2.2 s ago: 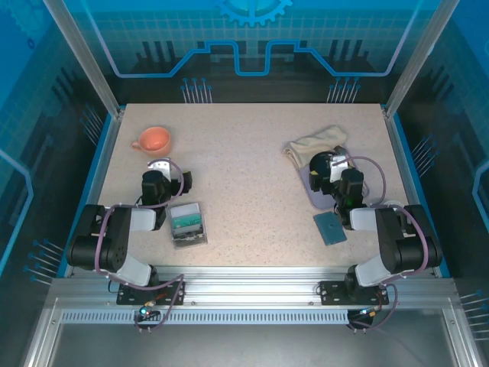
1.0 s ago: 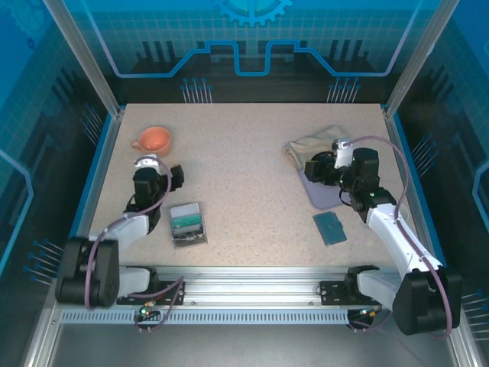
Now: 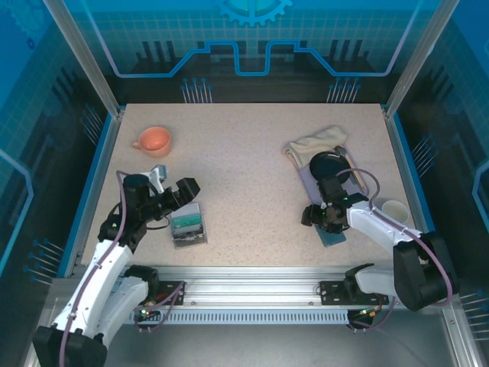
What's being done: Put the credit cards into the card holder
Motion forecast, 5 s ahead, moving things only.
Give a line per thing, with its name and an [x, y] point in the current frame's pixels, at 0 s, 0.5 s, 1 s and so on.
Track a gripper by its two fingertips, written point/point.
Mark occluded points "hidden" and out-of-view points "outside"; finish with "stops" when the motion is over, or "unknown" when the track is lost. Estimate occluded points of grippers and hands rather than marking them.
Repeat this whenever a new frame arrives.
teal card holder wallet: [329, 229] [301, 227] [286, 225] [286, 222] [286, 221] [288, 220] [288, 220] [289, 219] [291, 218] [292, 217] [286, 220]
robot's left gripper: [182, 196]/[199, 185] [213, 201]/[232, 194] [237, 211]/[254, 206] [258, 224]/[271, 219] [265, 227]/[275, 221] [275, 221]/[283, 217] [278, 222]/[283, 220] [278, 220]/[283, 218] [282, 219]/[282, 219] [282, 219]/[282, 219] [275, 219]/[275, 219]
robot's right gripper: [307, 221]/[324, 226] [274, 216]/[288, 223] [292, 201]/[301, 205] [293, 225]/[300, 226] [290, 232]/[296, 233] [296, 220]/[302, 222] [295, 220]/[300, 221] [295, 218]/[300, 220] [295, 214]/[302, 216] [288, 215]/[300, 217] [304, 218]/[310, 218]

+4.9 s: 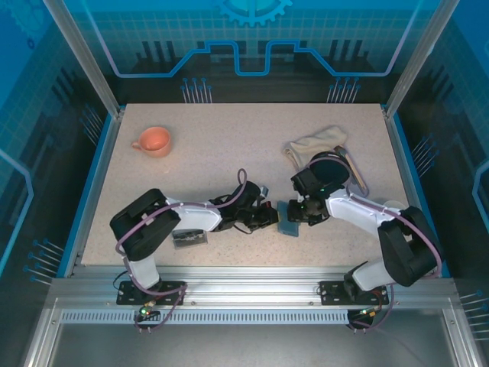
teal card holder wallet: [288, 219] [279, 222] [274, 224] stops
clear plastic box of cards: [188, 225] [188, 225] [188, 225] [188, 225] [191, 224] [204, 217] [223, 202] [244, 188] [259, 186] stops
black credit card: [188, 236] [188, 236] [188, 236] [188, 236] [192, 234] [205, 227] [221, 211] [240, 194] [252, 188] stops
robot's left gripper: [278, 220]/[278, 220] [270, 223]/[270, 223] [255, 223]/[264, 220] [175, 210]/[195, 193] [172, 232]/[185, 209] [185, 221]/[194, 198] [206, 204]/[217, 183] [233, 173]/[244, 153] [247, 170]/[262, 154] [211, 182]/[229, 165] [198, 195]/[216, 178]
robot's right gripper: [293, 217]/[300, 217] [302, 217]/[309, 218] [295, 210]/[305, 211] [250, 190]/[267, 188] [219, 210]/[236, 208] [214, 206]/[227, 209] [224, 189]/[237, 195] [248, 184]/[260, 192] [265, 187]/[279, 194] [251, 181]/[260, 177] [248, 188]/[258, 181]

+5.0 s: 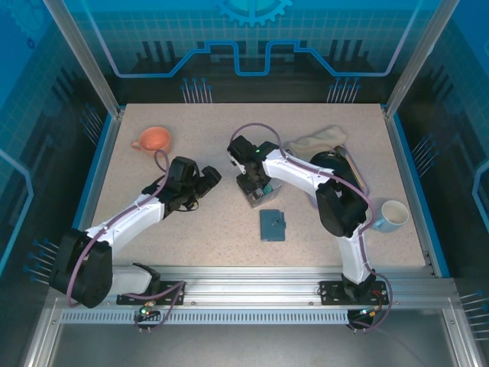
clear plastic box of cards: [260, 187] [261, 186] [262, 186] [263, 185] [263, 185] [264, 185] [265, 185] [267, 183] [269, 182] [271, 180] [272, 179]
black credit card: [253, 189] [254, 189] [255, 188] [255, 187] [256, 187] [256, 187] [256, 187] [255, 186] [254, 183] [259, 172] [268, 156]
robot's left gripper: [198, 195]/[216, 178] [197, 196]/[215, 179] [198, 197]/[215, 179] [198, 197]/[216, 180] [199, 198]/[217, 181] [199, 198]/[217, 181] [199, 198]/[217, 181] [199, 198]/[217, 181] [199, 199]/[217, 181] [202, 198]/[219, 181] [238, 168]/[248, 155]
robot's right gripper: [248, 188]/[258, 180] [252, 188]/[261, 180] [255, 185]/[261, 178] [256, 183]/[260, 178] [253, 185]/[261, 179] [254, 186]/[263, 179] [255, 187]/[264, 179] [259, 183]/[264, 178] [260, 180]/[262, 178] [260, 176]/[260, 176] [278, 157]/[278, 157]

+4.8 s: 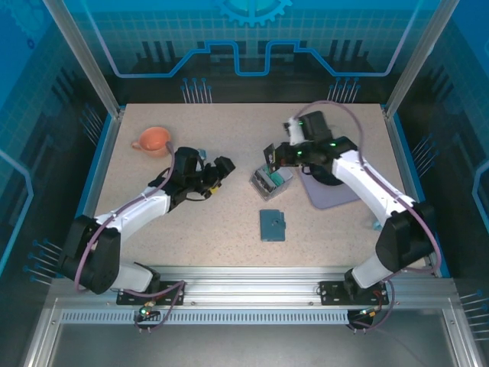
black credit card: [270, 158] [264, 151] [267, 151] [271, 150] [274, 172] [278, 201] [285, 222] [289, 223] [287, 221] [285, 218] [282, 213]
robot's left gripper: [221, 183]/[234, 168] [256, 161]/[262, 150] [263, 150]/[263, 150] [266, 149]/[266, 149] [251, 169]/[260, 159] [227, 196]/[242, 184] [236, 211]/[252, 201] [252, 215]/[267, 208] [261, 223]/[274, 218] [263, 223]/[279, 218] [266, 215]/[281, 210]
robot's right gripper: [275, 158]/[275, 158] [271, 151]/[271, 151] [274, 149]/[275, 150] [275, 148]/[276, 149] [280, 167]/[280, 167] [274, 220]/[274, 220] [287, 221]/[287, 221] [291, 220]/[291, 220] [289, 219]/[289, 219] [286, 216]/[286, 216] [284, 211]/[284, 211]

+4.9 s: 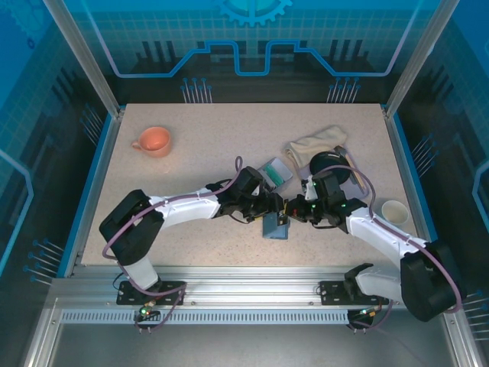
teal card holder wallet: [275, 223] [273, 223] [272, 222] [270, 221] [270, 222] [269, 222] [270, 224] [267, 228] stops
black credit card: [283, 213] [279, 212] [278, 211] [278, 211] [281, 214] [273, 211] [277, 214] [290, 220] [296, 220] [298, 219] [287, 219]
robot's left gripper: [265, 215]/[282, 209] [268, 216]/[277, 212] [268, 215]/[273, 213] [270, 213]/[270, 213] [259, 212]/[259, 212] [252, 215]/[252, 215] [252, 215]/[252, 215] [245, 223]/[245, 223] [242, 228]/[242, 228] stops
robot's right gripper: [285, 211]/[285, 211] [282, 210]/[282, 210] [279, 207]/[279, 207] [280, 208]/[280, 208] [285, 210]/[285, 210] [274, 210]/[274, 210] [277, 212]/[277, 212] [294, 218]/[294, 218] [302, 219]/[302, 219] [300, 213]/[300, 213] [289, 216]/[289, 216]

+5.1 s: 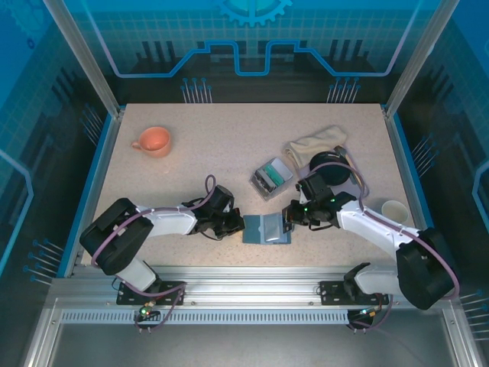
black credit card: [287, 219] [287, 222] [280, 220] [281, 219] [281, 218] [282, 218] [287, 219] [291, 221] [285, 218] [277, 218] [269, 222]
robot's left gripper: [243, 228]/[243, 228] [243, 228]/[243, 228] [244, 228]/[244, 228] [246, 228]/[248, 227] [244, 226]/[252, 222] stops
robot's right gripper: [289, 217]/[289, 217] [289, 220]/[289, 220] [281, 219]/[281, 219] [271, 223]/[271, 223] [271, 222]/[271, 222] [289, 213]/[289, 213] [295, 217]/[295, 217] [292, 218]/[292, 218] [287, 214]/[287, 214] [277, 216]/[277, 216] [272, 219]/[272, 219]

